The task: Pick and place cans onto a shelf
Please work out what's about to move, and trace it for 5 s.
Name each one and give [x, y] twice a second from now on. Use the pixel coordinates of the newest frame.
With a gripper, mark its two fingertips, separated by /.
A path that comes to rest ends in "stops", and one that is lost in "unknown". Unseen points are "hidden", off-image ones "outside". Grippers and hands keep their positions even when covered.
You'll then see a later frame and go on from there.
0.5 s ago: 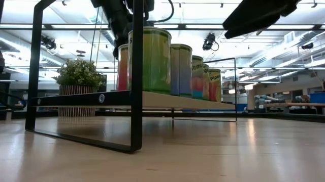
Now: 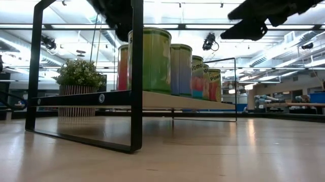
robot's left gripper: [148, 46]/[149, 33] [127, 30]/[121, 12] [107, 19]/outside [94, 26]/[82, 8] [86, 28]/[75, 12] [88, 33]/[75, 17] [86, 31]/[67, 11] stops
robot's right gripper: [226, 23]/[221, 39] [237, 6]/[228, 26] [243, 7]/[234, 25] [248, 9]/[238, 26] [244, 30]/[240, 44] [242, 33]/[243, 46] stops

